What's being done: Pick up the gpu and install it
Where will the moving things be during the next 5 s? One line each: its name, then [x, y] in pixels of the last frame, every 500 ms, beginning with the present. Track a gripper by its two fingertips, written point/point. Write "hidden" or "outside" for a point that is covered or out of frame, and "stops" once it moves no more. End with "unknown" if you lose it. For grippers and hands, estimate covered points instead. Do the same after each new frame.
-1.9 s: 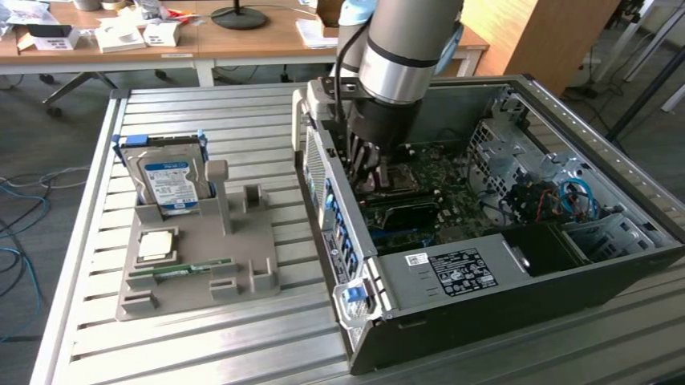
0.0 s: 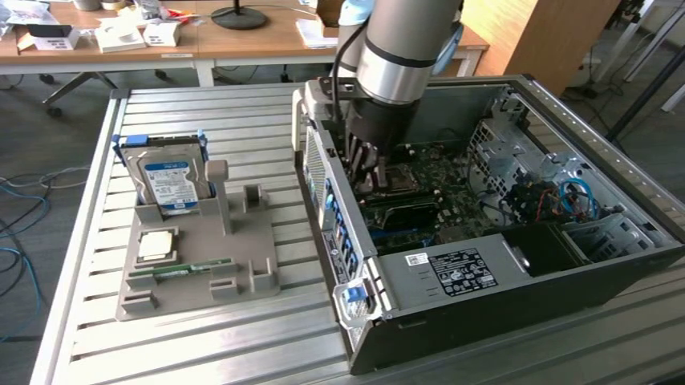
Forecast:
gripper: [353, 199]/[353, 199] [353, 199]/[353, 199] [353, 199]/[353, 199] [356, 199]/[356, 199] [358, 198]/[358, 199] [363, 197]/[363, 198] [370, 196]/[370, 197] [377, 195]/[377, 195] [384, 194]/[384, 194] stops

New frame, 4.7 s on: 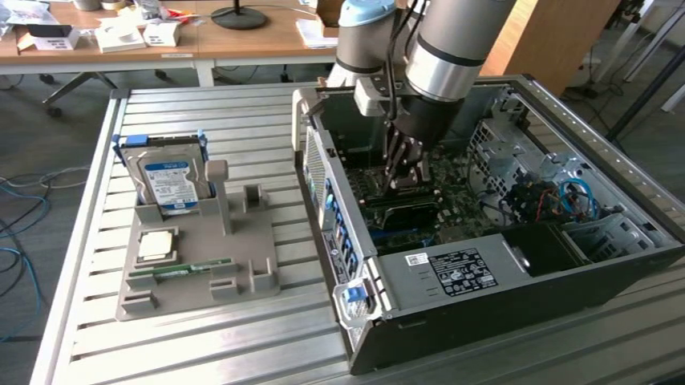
gripper: [389, 193]/[389, 193] [389, 193]/[389, 193] [390, 193]/[390, 193] [391, 193]/[392, 193] [394, 192]/[394, 192] [395, 192]/[395, 192] [397, 191]/[397, 192] [397, 191]/[397, 192] [398, 191]/[398, 191] stops

